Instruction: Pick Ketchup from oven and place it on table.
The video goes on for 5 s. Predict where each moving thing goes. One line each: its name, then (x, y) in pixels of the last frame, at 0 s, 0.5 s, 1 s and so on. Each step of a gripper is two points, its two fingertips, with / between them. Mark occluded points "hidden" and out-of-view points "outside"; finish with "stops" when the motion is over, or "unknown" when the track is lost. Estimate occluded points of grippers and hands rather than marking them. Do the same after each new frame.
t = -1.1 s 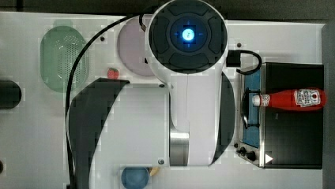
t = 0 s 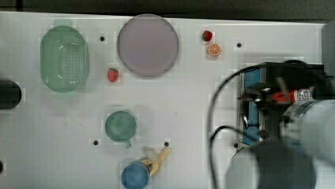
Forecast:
red ketchup bottle: (292, 100) (292, 100) (292, 100) (293, 100) (294, 101) (293, 98) (283, 81) (269, 61) hidden (160, 106) (173, 118)
gripper: (267, 134)/(251, 99) (300, 130)/(293, 99) (316, 120)/(313, 90) (304, 120)/(304, 93) (303, 116)/(304, 96) (300, 116)/(300, 98) (310, 95)/(308, 71) (241, 63)/(229, 37) (167, 81)/(150, 65) (174, 104)/(162, 91) (184, 121)/(172, 108)

